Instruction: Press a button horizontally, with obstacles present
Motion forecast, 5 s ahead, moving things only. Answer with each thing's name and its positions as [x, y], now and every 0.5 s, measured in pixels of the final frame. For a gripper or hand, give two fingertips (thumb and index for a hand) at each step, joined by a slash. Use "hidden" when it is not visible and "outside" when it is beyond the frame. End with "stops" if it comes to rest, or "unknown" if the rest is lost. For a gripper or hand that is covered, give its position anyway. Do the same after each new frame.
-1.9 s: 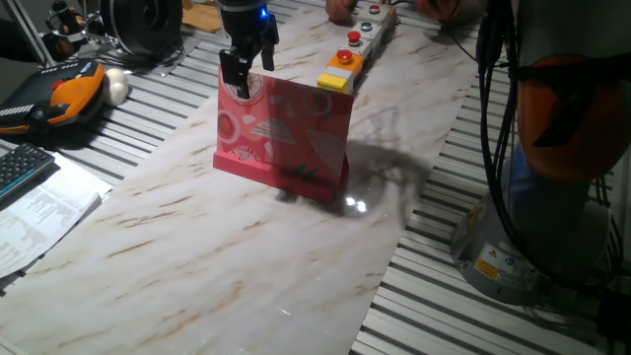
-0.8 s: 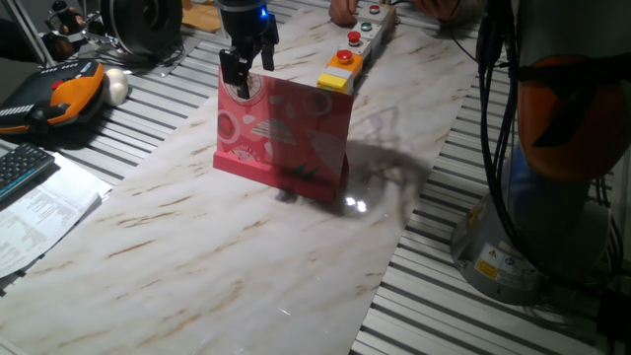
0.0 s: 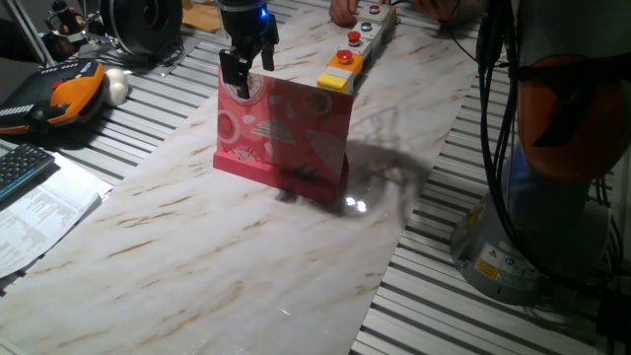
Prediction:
human hand on the left: [65, 35]/[77, 18] [65, 35]/[77, 18] [65, 35]/[77, 18] [65, 35]/[77, 18] [63, 34]/[76, 16] [57, 29]/[73, 12] [53, 25]/[69, 8] [50, 24]/[67, 7] [56, 14]/[72, 3] stops
gripper: [244, 93]/[268, 68] [248, 94]/[265, 71] [255, 92]/[262, 78] [258, 86]/[259, 85] [258, 85]/[258, 85] [258, 85]/[258, 85] [257, 85]/[257, 85] [258, 81]/[258, 81] [265, 62]/[265, 62] [271, 50]/[271, 50] [275, 44]/[275, 44]

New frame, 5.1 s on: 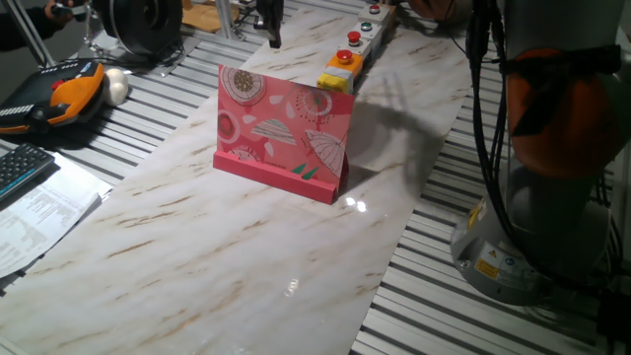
human hand on the left: [58, 12]/[73, 2] [36, 10]/[46, 3] [39, 13]/[48, 4] [43, 12]/[59, 3] [49, 16]/[68, 4] [51, 17]/[70, 5] [45, 16]/[62, 4] outside [34, 13]/[42, 4] [40, 15]/[52, 5] [47, 12]/[64, 3]
gripper: [275, 44]/[275, 44] [275, 44]/[275, 44] [277, 47]/[277, 47] [291, 65]/[291, 65] [295, 78]/[295, 78] [298, 83]/[298, 83] [298, 83]/[298, 83] [298, 83]/[298, 83] [304, 90]/[304, 90] [309, 99]/[309, 99] [317, 99]/[317, 99]

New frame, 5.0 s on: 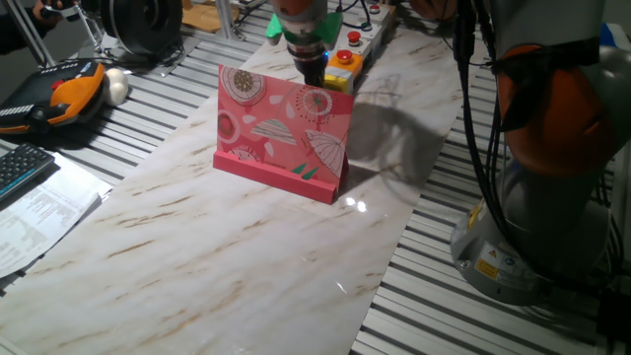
human hand on the left: [47, 12]/[64, 3] [49, 13]/[67, 3] [50, 12]/[68, 3] [44, 12]/[57, 3] [35, 13]/[45, 4] outside outside outside [42, 16]/[54, 5] outside outside
gripper: [317, 99]/[317, 99] [320, 99]/[320, 99] [322, 97]/[322, 97] [316, 99]/[316, 99] [308, 93]/[308, 93] [304, 78]/[304, 78] [305, 68]/[305, 68] [305, 69]/[305, 69] [304, 68]/[304, 68] [301, 66]/[301, 66] [292, 58]/[292, 58]

